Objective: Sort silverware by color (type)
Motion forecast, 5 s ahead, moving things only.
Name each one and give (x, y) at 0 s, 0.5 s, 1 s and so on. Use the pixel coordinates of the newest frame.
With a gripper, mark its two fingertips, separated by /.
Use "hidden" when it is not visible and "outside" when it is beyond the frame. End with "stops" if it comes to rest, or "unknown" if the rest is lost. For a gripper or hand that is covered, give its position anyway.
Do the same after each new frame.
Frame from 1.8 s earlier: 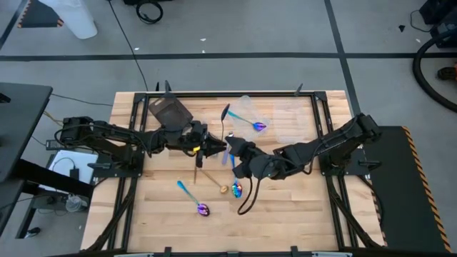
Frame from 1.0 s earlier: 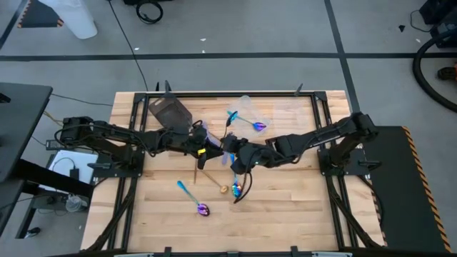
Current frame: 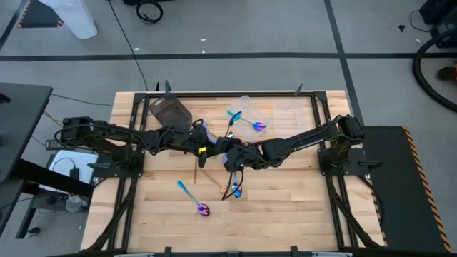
iridescent spoon: (228, 131) (232, 132) (234, 132) (235, 133) (241, 132) (244, 124) (245, 117) (245, 113) (245, 114) (245, 117) (246, 118)
robot's left gripper: (222, 150)/(223, 152) (223, 149)/(223, 152) (223, 149)/(223, 151) (222, 144)/(223, 151) (212, 136)/(213, 144) (204, 128)/(205, 138) (205, 130)/(206, 139) (205, 133)/(206, 143) (206, 140)/(205, 150) stops
robot's right gripper: (222, 138)/(219, 138) (222, 138)/(222, 138) (222, 139)/(222, 139) (222, 139)/(222, 139) (228, 136)/(228, 136) (231, 126)/(231, 126) (233, 114)/(233, 114) (235, 110)/(235, 110) (234, 113)/(234, 112) stops

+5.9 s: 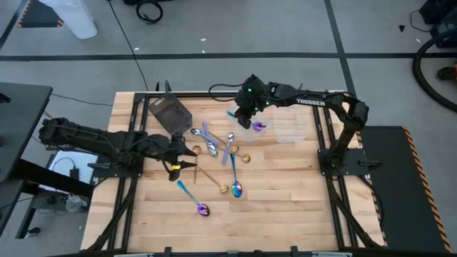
iridescent spoon: (194, 199) (194, 199) (194, 199) (194, 199) (194, 199) (194, 199) (194, 199) (194, 198) (191, 194) (189, 189) (184, 182)
robot's left gripper: (197, 156)/(197, 165) (195, 161)/(197, 168) (191, 166)/(194, 171) (193, 181)/(193, 189) (194, 188)/(193, 197) (196, 189)/(194, 197) (193, 189)/(190, 198) (193, 195)/(190, 202) (190, 198)/(190, 198) (187, 195)/(187, 195) (178, 183)/(178, 183)

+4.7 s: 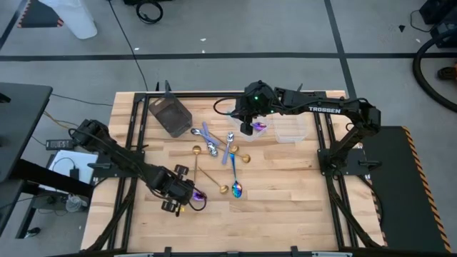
iridescent spoon: (188, 187) (181, 178) (177, 170) (189, 168) (198, 158) (206, 147) (214, 137) (222, 129) (230, 122) (237, 117) (241, 112)
robot's left gripper: (183, 191)/(183, 191) (175, 177)/(175, 177) (173, 169)/(173, 169) (185, 166)/(185, 167) (193, 157)/(193, 158) (209, 150)/(209, 151) (215, 135)/(215, 135) (222, 130)/(222, 130) (230, 122)/(230, 123) (234, 119)/(234, 120) (239, 112)/(239, 113)
robot's right gripper: (231, 117)/(232, 113) (232, 117)/(232, 114) (232, 117)/(232, 114) (246, 125)/(246, 122) (255, 126)/(254, 122) (254, 122)/(254, 119) (254, 121)/(254, 118) (253, 119)/(254, 116) (255, 119)/(256, 115) (259, 116)/(260, 112) (258, 116)/(260, 112)

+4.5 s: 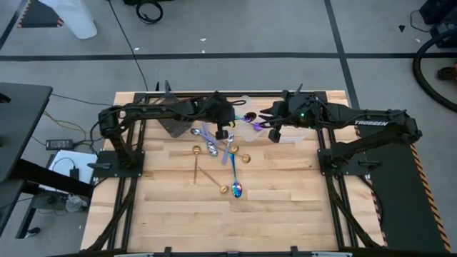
iridescent spoon: (236, 118) (241, 112) (244, 110) (244, 111) (240, 112) (240, 112) (242, 112) (243, 111) (244, 110) (245, 106) (246, 104)
robot's left gripper: (234, 120)/(234, 120) (238, 113)/(238, 113) (244, 109)/(244, 109) (244, 111)/(244, 111) (239, 112)/(238, 113) (238, 112)/(238, 112) (240, 112)/(240, 112) (243, 107)/(243, 108) (243, 109)/(243, 109) (246, 104)/(246, 105) (247, 101)/(247, 102)
robot's right gripper: (259, 116)/(260, 112) (258, 116)/(260, 112) (259, 115)/(260, 112) (258, 115)/(260, 112) (258, 113)/(260, 110) (266, 112)/(268, 109) (270, 120)/(271, 117) (261, 113)/(263, 110) (260, 111)/(263, 107) (259, 109)/(261, 105) (262, 103)/(262, 103)

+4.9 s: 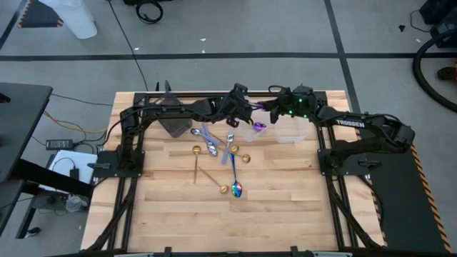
iridescent spoon: (246, 104) (246, 105) (247, 106) (248, 108) (248, 109) (248, 111) (248, 113) stops
robot's left gripper: (247, 101)/(247, 102) (250, 102)/(249, 106) (250, 103)/(249, 110) (239, 111)/(239, 117) (229, 109)/(230, 114) (226, 104)/(227, 109) stops
robot's right gripper: (261, 104)/(262, 103) (261, 104)/(261, 104) (262, 107)/(262, 107) (263, 108)/(263, 108) (263, 111)/(263, 111) (265, 113)/(265, 113) (262, 115)/(262, 115) (259, 116)/(260, 116) (259, 118)/(259, 117) (259, 116)/(260, 116) (262, 115)/(262, 115)

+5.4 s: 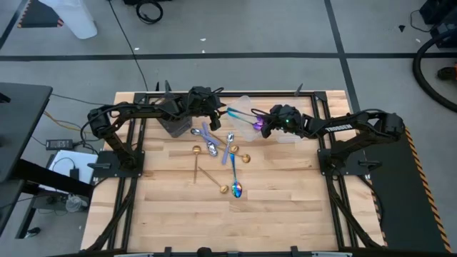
robot's left gripper: (226, 106)/(227, 112) (226, 107)/(228, 112) (226, 109)/(228, 115) (220, 125)/(220, 130) (217, 137)/(217, 142) (217, 142)/(217, 147) (217, 141)/(217, 146) (216, 143)/(216, 146) (216, 142)/(216, 143) (210, 139)/(210, 140) (196, 127)/(195, 129)
robot's right gripper: (262, 116)/(262, 116) (261, 117)/(262, 116) (260, 117)/(263, 115) (260, 110)/(262, 108) stops

